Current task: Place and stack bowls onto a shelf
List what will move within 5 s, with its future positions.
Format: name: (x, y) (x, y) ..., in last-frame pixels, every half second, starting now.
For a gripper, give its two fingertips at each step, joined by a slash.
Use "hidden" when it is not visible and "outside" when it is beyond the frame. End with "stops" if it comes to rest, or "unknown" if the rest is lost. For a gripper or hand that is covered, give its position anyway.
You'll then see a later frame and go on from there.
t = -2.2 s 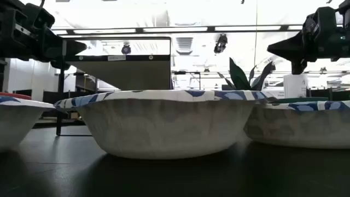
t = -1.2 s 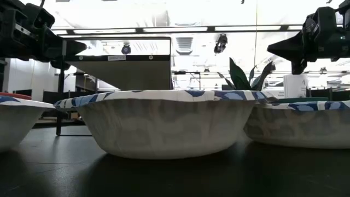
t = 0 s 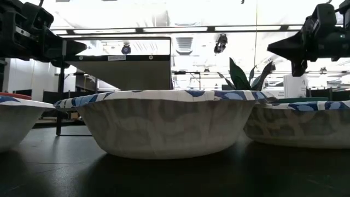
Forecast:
red bowl: (3, 113) (3, 113) (3, 113) (3, 113) (3, 113) (3, 113) (3, 113) (7, 113) (46, 77) (85, 41) (119, 19)
left gripper: (86, 47)/(85, 45) (75, 38)/(74, 36) (74, 27)/(72, 25) outside outside outside outside outside outside outside (107, 15)/(114, 5)
right gripper: (267, 49)/(269, 46) (276, 27)/(278, 23) (277, 22)/(279, 16) (277, 16)/(280, 11) (279, 11)/(282, 6) stops

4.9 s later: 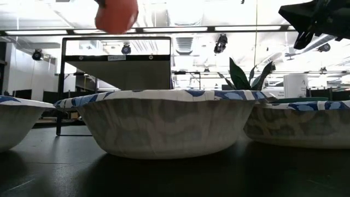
red bowl: (116, 11) (129, 46) (137, 59) hidden hidden hidden hidden hidden hidden hidden hidden
left gripper: (104, 7)/(112, 0) (118, 42)/(124, 28) (124, 59)/(130, 54) (127, 60)/(132, 58) (126, 46)/(129, 43) (127, 16)/(129, 12) outside outside outside outside outside
right gripper: (278, 13)/(281, 7) (278, 13)/(281, 8) (278, 14)/(281, 8) (278, 14)/(281, 8) (278, 13)/(281, 7) (272, 5)/(275, 2) (265, 12)/(266, 12) (270, 43)/(269, 42) (275, 74)/(271, 72) (265, 83)/(260, 81) (265, 92)/(255, 90)

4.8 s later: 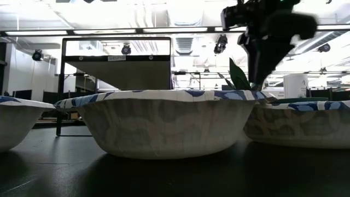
blue-patterned paper bowl: (314, 124) (314, 124) (310, 124) (278, 101) (229, 63) (179, 26) (156, 37) (147, 51) (146, 52) (144, 53) (145, 54)
right gripper: (258, 86)/(250, 82) (277, 102)/(262, 101) (276, 108)/(269, 107) (256, 88)/(253, 86) (224, 52)/(223, 48) (191, 15)/(193, 9) (176, 28)/(177, 21) (170, 43)/(169, 36) (172, 44)/(168, 36) (176, 48)/(164, 38) (183, 47)/(175, 41)

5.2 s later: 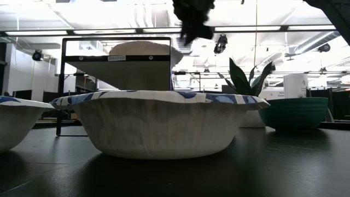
blue-patterned paper bowl: (145, 54) (137, 54) stops
blue bowl: hidden hidden hidden hidden hidden hidden hidden (221, 87) (227, 29) (221, 4) (213, 1)
right gripper: (185, 46)/(180, 42) (177, 59)/(175, 57) (175, 46)/(172, 44) (194, 26)/(192, 24) (206, 50)/(204, 48) (213, 87)/(210, 85) (224, 110)/(220, 106) (223, 86)/(222, 82) (232, 15)/(229, 10) outside outside

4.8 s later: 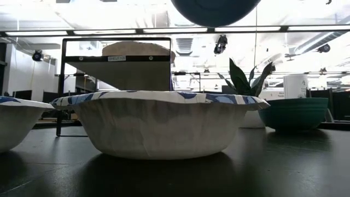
blue bowl: (215, 1) (208, 1) hidden hidden hidden hidden hidden (145, 51) (145, 52) (145, 53) hidden
left gripper: outside outside outside outside outside outside outside (139, 45)/(143, 41) (141, 37)/(142, 33) (143, 29)/(140, 25) (144, 31)/(142, 27)

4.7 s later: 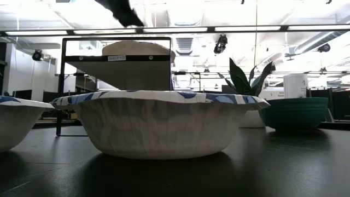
left gripper: (143, 26)/(140, 22) (145, 33)/(144, 30) (147, 41)/(148, 38) (151, 46)/(154, 44) (158, 48)/(163, 47) (159, 49)/(166, 47) (152, 48)/(157, 46) outside outside outside outside
right gripper: outside outside outside outside outside outside outside outside (244, 58)/(236, 48) (259, 82)/(248, 78) (269, 105)/(261, 106)

